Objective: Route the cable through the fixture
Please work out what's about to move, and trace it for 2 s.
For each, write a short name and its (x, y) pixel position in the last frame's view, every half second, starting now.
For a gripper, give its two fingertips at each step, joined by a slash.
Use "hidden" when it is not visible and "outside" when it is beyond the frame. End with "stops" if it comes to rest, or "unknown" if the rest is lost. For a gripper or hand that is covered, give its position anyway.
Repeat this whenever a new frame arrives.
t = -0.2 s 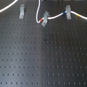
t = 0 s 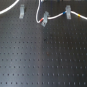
white cable with colored bands: (40, 21) (40, 21) (41, 20) (41, 18) (42, 17)
robot gripper: outside outside outside (17, 7)/(17, 5) (16, 12)/(16, 9)

